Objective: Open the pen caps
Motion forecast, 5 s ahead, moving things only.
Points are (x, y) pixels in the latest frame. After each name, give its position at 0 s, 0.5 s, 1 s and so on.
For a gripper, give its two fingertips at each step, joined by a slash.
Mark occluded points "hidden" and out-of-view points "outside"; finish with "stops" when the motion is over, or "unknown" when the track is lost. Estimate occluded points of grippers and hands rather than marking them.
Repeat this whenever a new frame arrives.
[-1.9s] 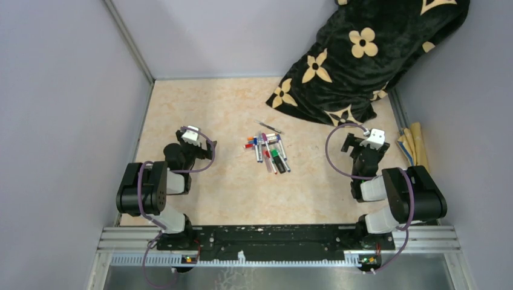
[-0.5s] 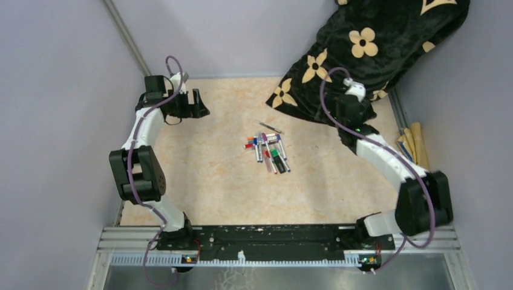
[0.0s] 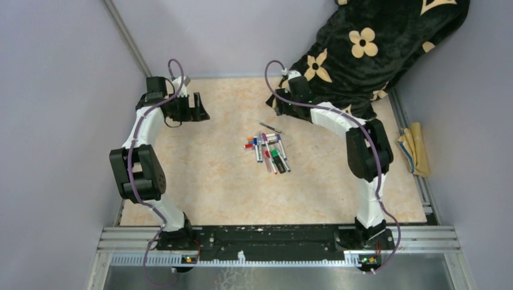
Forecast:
thin dark pen: (270, 127) (270, 127) (272, 127) (275, 124) (273, 135) (263, 155) (251, 163) (249, 164) (253, 160) (258, 164) (277, 170)
robot's left gripper: (193, 117)/(209, 117) (194, 118)/(210, 119) (196, 117)/(212, 119) (204, 119)/(219, 124) (223, 133)/(233, 149) (228, 128)/(231, 154) (238, 143)/(234, 165) (238, 158)/(238, 158) (239, 152)/(239, 154) (243, 155)/(242, 157) (231, 147)/(231, 149)
robot's right gripper: (275, 110)/(287, 108) (266, 126)/(273, 123) (270, 125)/(272, 125) (277, 128)/(277, 128) (269, 134)/(270, 134) (263, 154)/(263, 154) (250, 164)/(250, 163) (246, 164)/(246, 163) (241, 162)/(241, 162) (248, 166)/(249, 165) (269, 174)/(269, 174)

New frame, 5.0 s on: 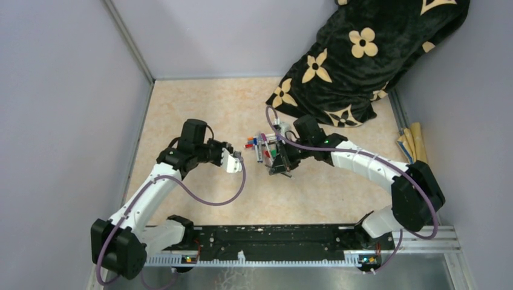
thin dark pen: (278, 171) (311, 160) (313, 161) (313, 164) stops
white marker with purple tip: (269, 139) (269, 139) (269, 139) (269, 139) (269, 139) (269, 139) (273, 141) (283, 146) (278, 147) (258, 156) (250, 164)
purple pen cap: hidden (277, 137) (277, 137) (277, 137) (277, 137) (277, 137) hidden (283, 138) (271, 138) (247, 149) hidden
robot's left gripper: (231, 147)/(231, 149) (228, 162)/(229, 163) (229, 160)/(229, 164) (225, 143)/(229, 160) (221, 124)/(228, 142) (212, 120)/(221, 135) (211, 122)/(220, 136) (213, 124)/(222, 139) (219, 129)/(223, 148) (237, 145)/(234, 170) (237, 151)/(234, 164)
robot's right gripper: (271, 171)/(272, 171) (309, 155)/(310, 155) (312, 158)/(314, 158) (310, 158)/(316, 158) (308, 154)/(317, 154) (284, 138)/(291, 137) (280, 146)/(284, 145) (286, 148)/(287, 148) (280, 139)/(281, 139) (249, 156)/(249, 156) (243, 162)/(243, 162)

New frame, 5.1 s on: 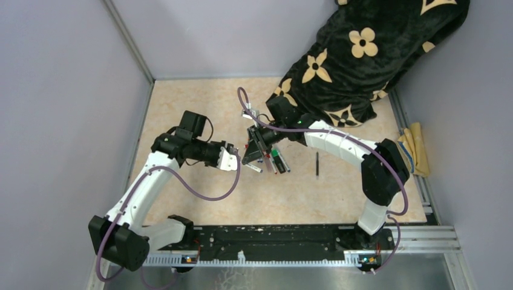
white marker with purple tip: (249, 164) (249, 163) (249, 162) (259, 166) (292, 156) (304, 155) stops
translucent pale blue pen cap: (277, 148) (277, 148) (277, 148) hidden (277, 148) (277, 148) (277, 148) (277, 148) hidden hidden (261, 144)
robot's left gripper: (236, 154)/(234, 163) (235, 160)/(235, 160) (234, 158)/(234, 159) (231, 152)/(231, 154) (219, 150)/(219, 151) (221, 163)/(222, 166) (222, 159)/(224, 169) (219, 124)/(227, 142) (211, 126)/(221, 141) (213, 126)/(223, 142) (223, 137)/(227, 157)
robot's right gripper: (242, 163)/(243, 162) (239, 164)/(241, 162) (241, 167)/(242, 167) (253, 168)/(254, 168) (284, 158)/(285, 158) (302, 154)/(304, 155) (304, 154)/(308, 154) (299, 153)/(306, 152) (282, 158)/(287, 157) (283, 158)/(285, 157) (281, 149)/(282, 149)

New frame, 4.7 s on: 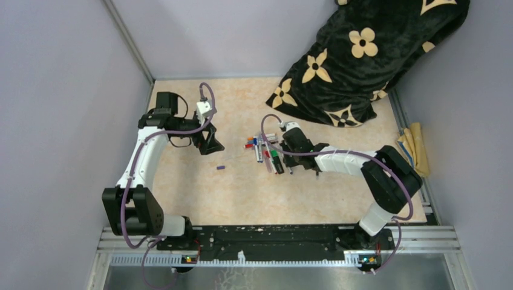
white marker with blue end: (287, 161) (269, 151) (250, 170) (251, 167) (253, 165) (256, 163) (256, 158) (265, 163) (273, 174) (252, 165) (248, 161)
translucent pale blue pen cap: hidden (261, 144) (242, 165) hidden hidden (244, 159) (244, 154) (254, 159) (263, 172) (244, 163) hidden
robot's left gripper: (217, 130)/(225, 147) (235, 144)/(234, 167) (238, 150)/(234, 172) (234, 164)/(234, 165) (235, 161)/(234, 162) (240, 154)/(240, 156) (241, 149)/(240, 151) (237, 145)/(237, 147) (205, 134)/(205, 153) (237, 153)/(233, 176) (234, 162)/(233, 169)
robot's right gripper: (286, 159)/(286, 159) (266, 150)/(266, 149) (245, 168)/(245, 168) (242, 168)/(243, 167) (239, 168)/(239, 167) (249, 163)/(249, 163) (250, 158)/(251, 157) (253, 157)/(254, 156) (277, 181)/(277, 180) (244, 165)/(245, 165) (236, 167)/(237, 167)

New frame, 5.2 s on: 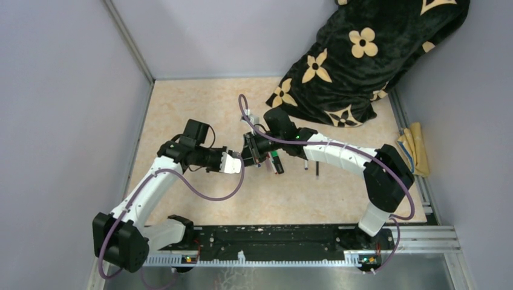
white marker with blue end: (248, 161) (250, 159) (252, 159) (252, 160) (269, 171) (257, 164) hidden hidden hidden (256, 159) (268, 161)
translucent pale blue pen cap: hidden hidden hidden (240, 158) (259, 170) hidden hidden hidden hidden (241, 153) (241, 147)
robot's left gripper: (234, 161)/(233, 167) (234, 161)/(234, 162) (235, 157)/(235, 159) (236, 154)/(236, 157) (216, 148)/(214, 165) (237, 158)/(233, 177) (239, 159)/(237, 170) (237, 162)/(236, 163) (236, 162)/(235, 163) (239, 152)/(239, 153) (224, 141)/(224, 143)
robot's right gripper: (236, 167)/(236, 167) (235, 166)/(236, 165) (240, 163)/(241, 162) (245, 161)/(245, 160) (266, 177)/(267, 176) (246, 167)/(246, 167) (241, 166)/(241, 166) (239, 166)/(240, 166) (242, 167)/(243, 166) (249, 159)/(249, 159) (268, 166)/(269, 165)

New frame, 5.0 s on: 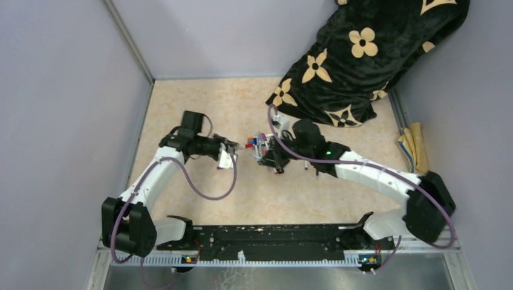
white marker with blue end: (267, 161) (278, 168) (297, 158) (302, 159) hidden (302, 163) (302, 163) (302, 163) hidden (302, 163) (302, 163)
translucent pale blue pen cap: (241, 147) hidden hidden hidden hidden (213, 159) (213, 159) (213, 159) (213, 159) hidden hidden
black highlighter with green cap: (277, 162) (277, 162) (277, 162) (277, 162) (277, 162) (277, 162) (277, 162) (277, 162) (278, 162) (273, 159) (253, 158)
robot's left gripper: (237, 146)/(237, 147) (224, 148)/(223, 149) (217, 152)/(217, 154) (214, 157)/(215, 162) (214, 156)/(217, 166) (214, 132)/(221, 146) (206, 124)/(217, 140) (203, 124)/(215, 140) (205, 125)/(217, 141) (215, 131)/(222, 150) (235, 145)/(230, 170)
robot's right gripper: (261, 161)/(261, 160) (274, 174)/(274, 174) (297, 157)/(298, 156) (301, 154)/(302, 154) (299, 154)/(302, 154) (298, 155)/(303, 155) (276, 142)/(284, 141) (274, 155)/(281, 154) (274, 158)/(280, 157) (276, 159)/(280, 157) (246, 154)/(249, 152)

